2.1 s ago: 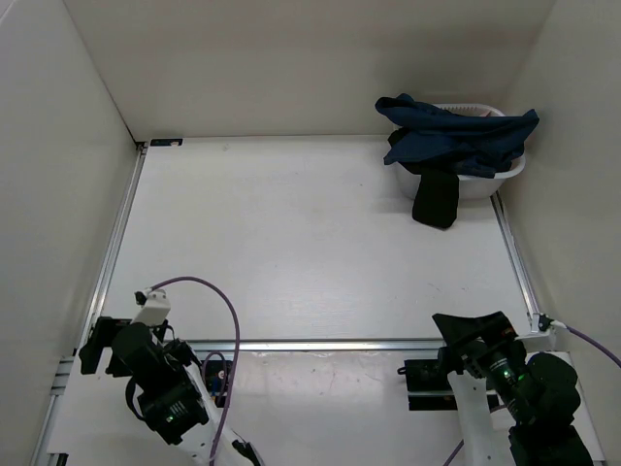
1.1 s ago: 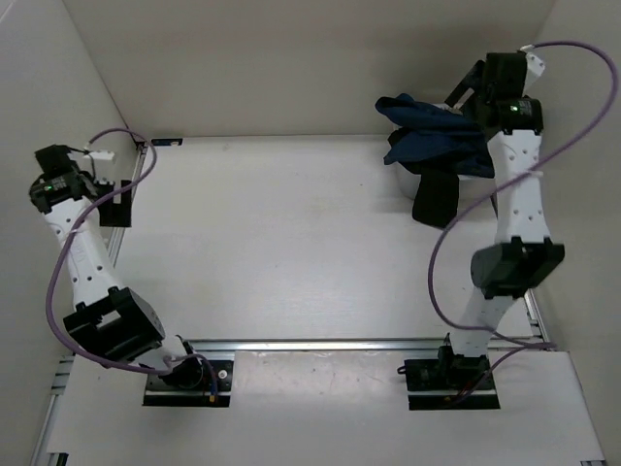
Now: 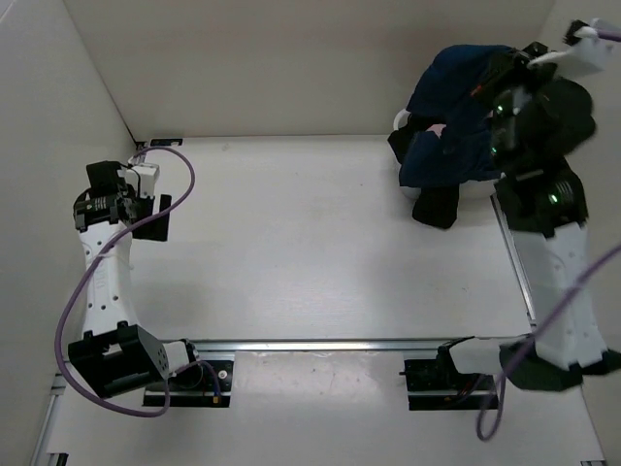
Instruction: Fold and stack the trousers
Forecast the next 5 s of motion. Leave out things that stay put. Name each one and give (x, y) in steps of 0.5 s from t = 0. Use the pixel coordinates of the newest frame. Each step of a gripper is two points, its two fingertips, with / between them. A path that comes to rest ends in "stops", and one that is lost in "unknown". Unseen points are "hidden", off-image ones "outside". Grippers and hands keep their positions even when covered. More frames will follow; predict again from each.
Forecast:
dark blue jeans: (460, 118) (421, 173) (357, 249) (357, 249) (340, 243) (290, 235) (258, 235) (253, 233) (253, 233) (264, 243) (278, 264)
robot's left gripper: (129, 230)/(164, 234) (102, 212)/(141, 211) (128, 216)/(164, 221) (225, 237)/(243, 261) (237, 234)/(242, 240) (190, 260)/(197, 265) (181, 242)/(207, 256) (231, 279)/(243, 288) (221, 271)/(222, 271) (176, 271)/(176, 271) (160, 282)/(184, 301)
robot's right gripper: (497, 53)/(497, 53) (237, 86)/(245, 84) (319, 170)/(356, 166) (418, 265)/(450, 281) (417, 295)/(417, 295) (264, 252)/(286, 244) (301, 245)/(329, 241) (302, 292)/(329, 277) (307, 284)/(307, 284) (393, 241)/(393, 241) (431, 229)/(455, 239)

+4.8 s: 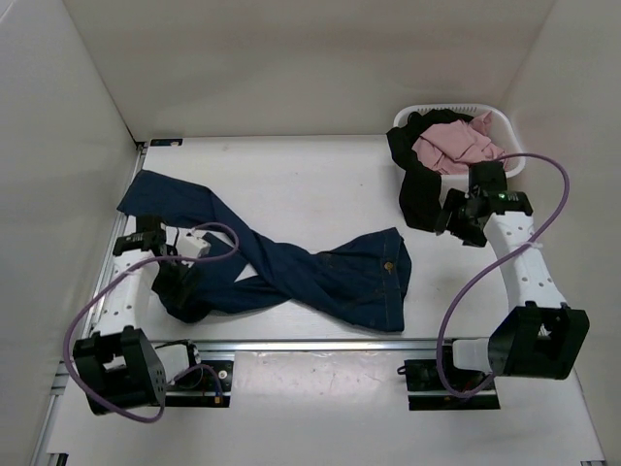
dark blue jeans: (278, 264) (278, 264) (278, 265) (279, 269) (279, 278) (278, 278) (278, 278) (280, 269) (302, 257) (314, 276) (315, 278)
robot's left gripper: (161, 290)/(183, 305) (150, 213)/(179, 223) (141, 192)/(168, 194) (163, 215)/(163, 215) (150, 258)/(175, 266) (103, 279)/(134, 274) (128, 273)/(129, 273) (115, 243)/(115, 243) (97, 220)/(107, 223) (110, 264)/(138, 274) (108, 244)/(135, 244)
robot's right gripper: (437, 233)/(461, 242) (389, 236)/(414, 244) (376, 294)/(403, 308) (391, 305)/(391, 305) (427, 256)/(442, 267) (392, 288)/(420, 309) (378, 298)/(403, 318) (413, 255)/(413, 255) (448, 260)/(448, 261) (441, 278)/(462, 305) (443, 291)/(462, 320)

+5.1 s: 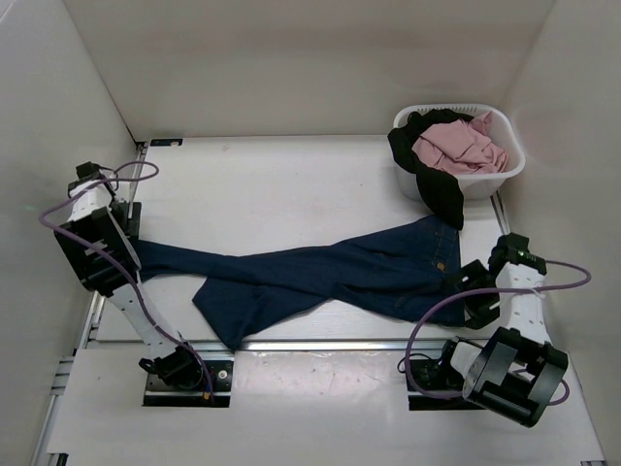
dark blue jeans: (315, 278) (315, 278) (290, 253) (284, 243) (300, 268) (322, 278) (357, 284) (364, 288) (369, 288) (371, 281) (372, 262)
robot's left gripper: (108, 242)/(135, 243) (132, 246)/(132, 246) (105, 164)/(105, 164) (99, 171)/(99, 171) (127, 210)/(127, 210) (146, 229)/(147, 229) (200, 216)/(200, 217) (228, 251)/(228, 252) (235, 285)/(235, 286) (230, 277)/(231, 277) (208, 238)/(208, 238)
robot's right gripper: (440, 294)/(459, 323) (431, 305)/(444, 335) (462, 240)/(462, 240) (481, 233)/(481, 233) (480, 267)/(480, 267) (477, 277)/(495, 310) (327, 184)/(358, 184) (245, 238)/(270, 227) (236, 297)/(258, 275) (248, 276)/(248, 276) (275, 163)/(295, 165)

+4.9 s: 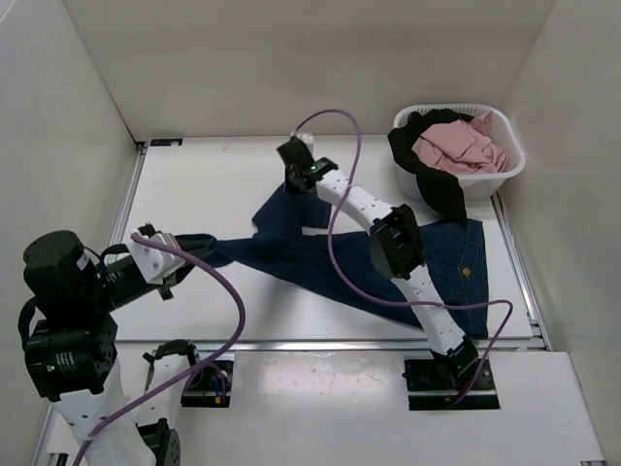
dark blue jeans: (374, 263) (367, 257) (362, 257) (359, 256) (336, 232) (347, 231) (345, 267) (344, 271) (344, 271) (342, 271) (337, 276)
robot's left gripper: (213, 244)/(213, 244) (183, 237)/(183, 237) (163, 239)/(163, 239) (147, 242)/(148, 242) (129, 215)/(130, 216) (130, 201)/(130, 201) (122, 277)/(145, 287) (129, 282)/(150, 288) (117, 225)/(146, 236) (259, 194)/(275, 209) (249, 231)/(264, 247)
robot's right gripper: (291, 189)/(291, 189) (290, 175)/(322, 177) (422, 298)/(449, 323) (427, 309)/(445, 330) (457, 265)/(457, 265) (467, 252)/(467, 252) (459, 313)/(466, 324) (465, 299)/(481, 321) (479, 258)/(496, 280) (467, 261)/(482, 280) (457, 275)/(470, 294)

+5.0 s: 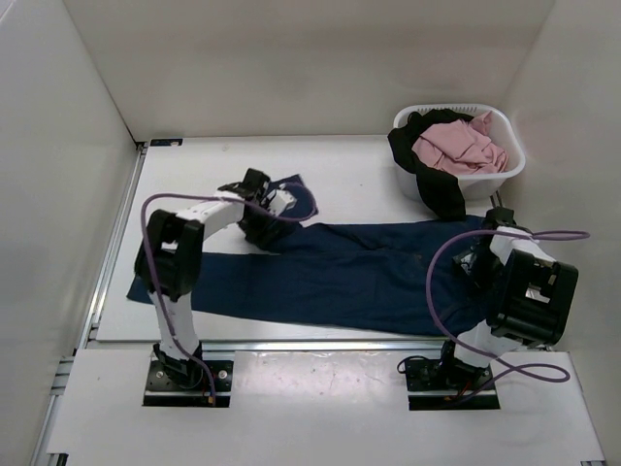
dark blue jeans: (338, 276) (329, 288) (325, 293) (323, 294) (321, 288) (330, 291) (326, 296) (325, 298) (325, 298) (325, 298) (331, 298)
robot's left gripper: (249, 231)/(264, 247) (235, 201)/(257, 221) (244, 197)/(264, 210) (251, 211)/(251, 211) (153, 179)/(153, 179) (152, 243)/(152, 243) (143, 283)/(143, 283) (146, 291)/(146, 291) (144, 292)/(144, 292) (141, 291)/(141, 291) (111, 261)/(111, 261)
robot's right gripper: (457, 275)/(470, 294) (458, 262)/(476, 279) (462, 226)/(481, 242) (456, 222)/(473, 238) (456, 239)/(456, 239) (466, 251)/(466, 251) (453, 294)/(465, 312) (464, 249)/(476, 275) (462, 248)/(469, 272) (470, 261)/(470, 261) (492, 230)/(492, 230)

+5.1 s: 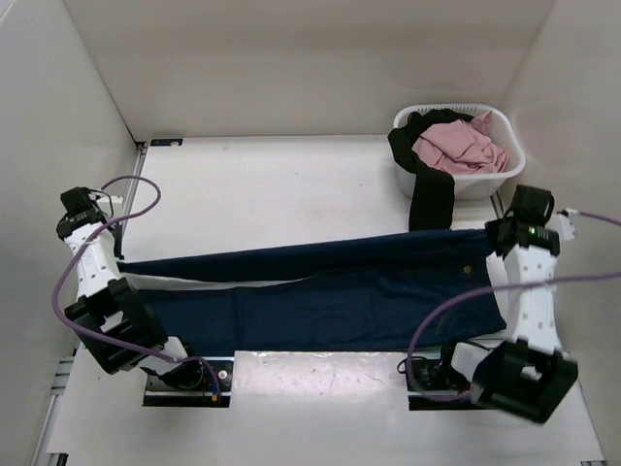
dark blue jeans: (332, 298) (325, 307) (316, 310) (320, 314) (320, 315) (321, 310) (325, 291) (326, 280) stops
robot's left gripper: (109, 264)/(109, 264) (110, 302)/(110, 302) (90, 275)/(90, 275) (99, 321)/(99, 321) (85, 327)/(111, 331) (143, 319)/(157, 324) (139, 266)/(155, 272) (109, 255)/(134, 258) (127, 282)/(134, 282) (131, 282)/(131, 282) (125, 267)/(125, 267)
robot's right gripper: (493, 236)/(493, 236) (474, 316)/(474, 316) (500, 286)/(500, 286) (499, 325)/(499, 325) (505, 300)/(517, 325) (454, 302)/(464, 312) (456, 303)/(460, 306) (460, 252)/(473, 265) (473, 280)/(483, 294) (476, 284)/(479, 290) (484, 277)/(486, 279)

